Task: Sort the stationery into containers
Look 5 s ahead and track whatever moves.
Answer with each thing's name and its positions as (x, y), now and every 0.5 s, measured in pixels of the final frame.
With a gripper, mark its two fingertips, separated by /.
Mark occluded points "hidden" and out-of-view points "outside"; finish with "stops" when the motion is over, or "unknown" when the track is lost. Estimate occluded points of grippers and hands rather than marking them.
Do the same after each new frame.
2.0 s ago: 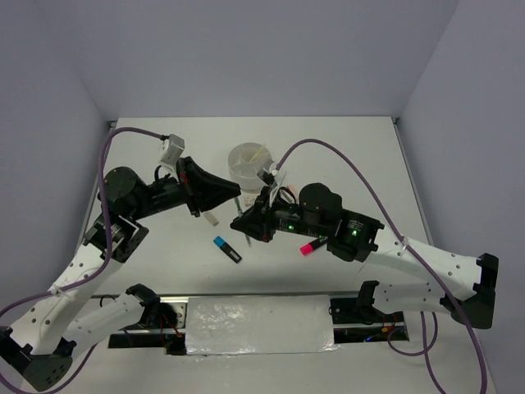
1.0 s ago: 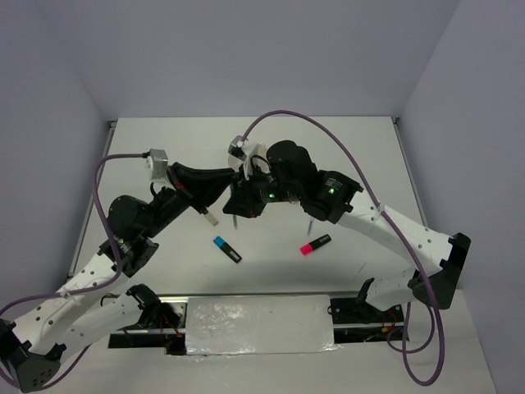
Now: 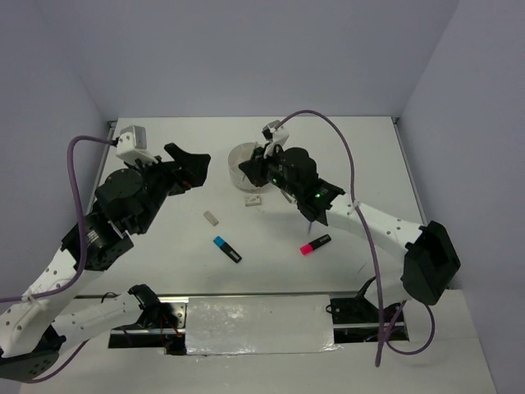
green pen: (250, 163) (254, 148) stops
blue pen: (313, 216) (313, 216) (313, 216) (313, 216) (313, 216) (313, 216) (313, 216) (315, 211) (321, 202) (334, 193) (338, 199)
robot's left gripper: (180, 162)/(207, 155) (161, 209)/(191, 214) (166, 208)/(195, 215) (167, 208)/(196, 215) (161, 207)/(191, 210) (162, 208)/(192, 210) (167, 210)/(197, 213) (170, 210)/(199, 214) (194, 218)/(221, 214) (239, 210)/(258, 200) (250, 209)/(263, 201)
robot's right gripper: (240, 164)/(242, 163) (249, 134)/(251, 134) (245, 140)/(252, 138) (243, 142)/(256, 139) (287, 130)/(310, 130) (309, 202)/(325, 204) (307, 214)/(318, 217) (311, 213)/(314, 214) (323, 194)/(325, 195) (335, 191)/(337, 191) (338, 195)/(340, 196)

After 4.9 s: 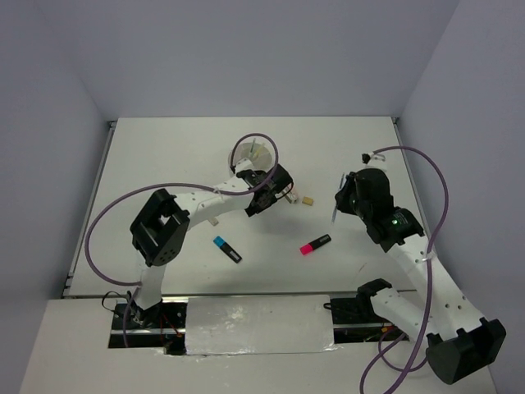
blue pen: (338, 199) (337, 200) (336, 199) (335, 199) (320, 207) (276, 229) (244, 241) (240, 233) (241, 230) (241, 226) (242, 220)
clear pen cap: hidden (259, 210) (259, 210) (259, 210) hidden (244, 187) (227, 184) (229, 188) (233, 190) stops
robot's left gripper: (251, 208)/(264, 200) (251, 212)/(263, 205) (252, 213)/(261, 208) (254, 212)/(259, 209) (254, 217)/(255, 217) (241, 187)/(242, 187) (226, 186)/(227, 186) (230, 190)/(231, 190) (232, 191)/(232, 191) (235, 192)/(235, 192) (237, 192)/(237, 192)
robot's right gripper: (338, 195)/(340, 196) (338, 197)/(339, 197) (337, 196)/(338, 196) (336, 196)/(338, 196) (327, 198)/(329, 198) (272, 231)/(272, 231) (242, 240)/(243, 239) (238, 230)/(239, 229) (238, 227)/(240, 226) (240, 224)/(241, 223) (241, 216)/(242, 215)

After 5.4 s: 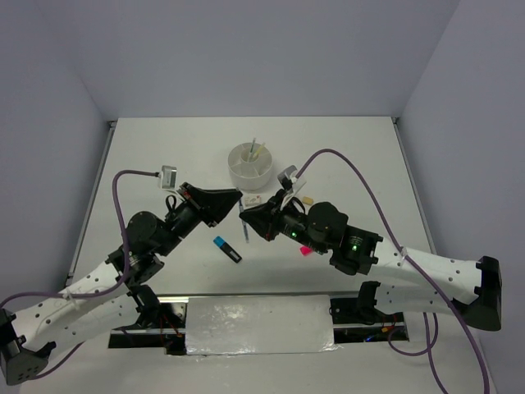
blue pen: (243, 216) (241, 214) (243, 219) (246, 220) (248, 222) (246, 220) (240, 208) (236, 203) (231, 198) (233, 191) (252, 164)
clear pen cap: (238, 192) (235, 190) (240, 196) (244, 197) (245, 202) (243, 199) hidden hidden hidden hidden hidden
robot's left gripper: (238, 191)/(241, 192) (246, 197)/(248, 198) (253, 209)/(254, 212) (243, 188)/(255, 212) (233, 179)/(245, 193) (243, 188)/(246, 192) (244, 185)/(244, 185) (237, 179)/(237, 179) (240, 174)/(240, 174) (213, 168)/(238, 177) (161, 167)/(193, 159)
robot's right gripper: (241, 212)/(242, 211) (239, 211)/(240, 209) (232, 224)/(234, 221) (234, 223)/(235, 221) (236, 225)/(237, 223) (234, 224)/(235, 222) (231, 212)/(233, 209) (228, 203)/(229, 201) (217, 200)/(218, 198) (218, 196)/(219, 194) (245, 162)/(247, 161)

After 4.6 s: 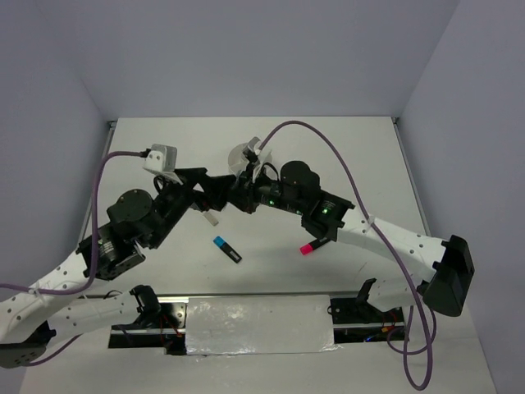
blue pen: (233, 190) (252, 162) (255, 150) stops
small pink stapler: hidden (290, 194) (290, 194) (290, 194) (290, 194) (290, 194) (290, 194) (290, 194) (291, 195) (272, 195) (260, 202)
robot's left gripper: (205, 168)/(233, 174) (169, 176)/(202, 171) (165, 214)/(196, 220) (168, 214)/(199, 221) (168, 214)/(199, 221) (156, 216)/(188, 217) (157, 216)/(190, 217) (162, 216)/(194, 219) (165, 216)/(197, 219) (172, 212)/(203, 214) (228, 191)/(251, 195)
robot's right gripper: (220, 192)/(221, 190) (248, 156)/(250, 155) (248, 137)/(250, 136) (245, 140)/(250, 138) (242, 141)/(251, 138) (268, 132)/(291, 125) (282, 193)/(301, 186) (283, 196)/(298, 189) (286, 196)/(294, 193) (276, 189)/(284, 185) (255, 213)/(261, 205)

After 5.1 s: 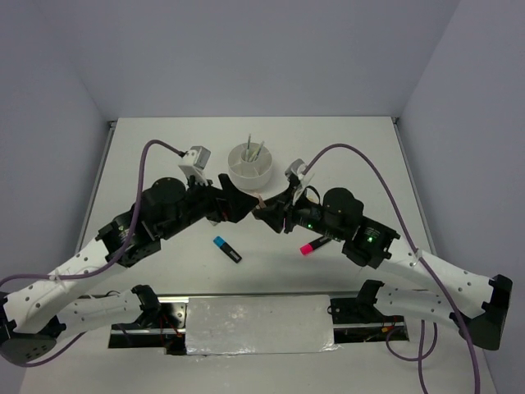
small pink stapler: (259, 204) (253, 207) (253, 208) (235, 183) (220, 156) (230, 141) (235, 149) (236, 155) (236, 157) stops
robot's left gripper: (234, 194)/(256, 198) (248, 197)/(256, 198) (251, 197)/(259, 198) (233, 177)/(243, 177) (214, 138)/(223, 139) (228, 128)/(235, 131) (233, 135)/(240, 137) (234, 139)/(241, 141) (229, 140)/(244, 144) (220, 135)/(242, 138) (181, 166)/(207, 160)
robot's right gripper: (254, 211)/(261, 203) (246, 213)/(252, 205) (241, 216)/(258, 194) (266, 201)/(288, 186) (285, 208)/(307, 193) (289, 220)/(308, 203) (292, 225)/(311, 207) (293, 225)/(312, 206) (295, 226)/(313, 207) (285, 215)/(307, 201) (297, 199)/(322, 201)

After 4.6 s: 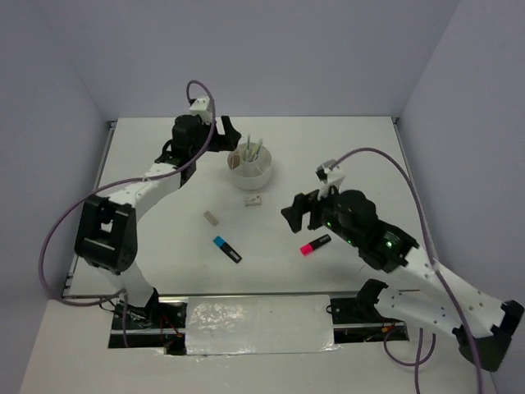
yellow eraser: hidden hidden (308, 200) hidden hidden hidden (266, 141) hidden hidden hidden hidden
robot's left gripper: (216, 132)/(239, 134) (176, 175)/(203, 170) (166, 209)/(194, 210) (167, 207)/(195, 208) (167, 207)/(195, 208) (167, 207)/(195, 208) (167, 207)/(195, 208) (167, 207)/(195, 208) (167, 207)/(195, 208) (167, 207)/(194, 208) (169, 211)/(196, 206)
robot's right gripper: (283, 209)/(307, 198) (298, 198)/(322, 201) (295, 194)/(315, 198) (301, 199)/(315, 202) (302, 197)/(311, 198) (280, 135)/(289, 138) (261, 139)/(269, 142) (257, 139)/(265, 142) (254, 138)/(264, 143) (253, 139)/(264, 144) (275, 120)/(290, 128)

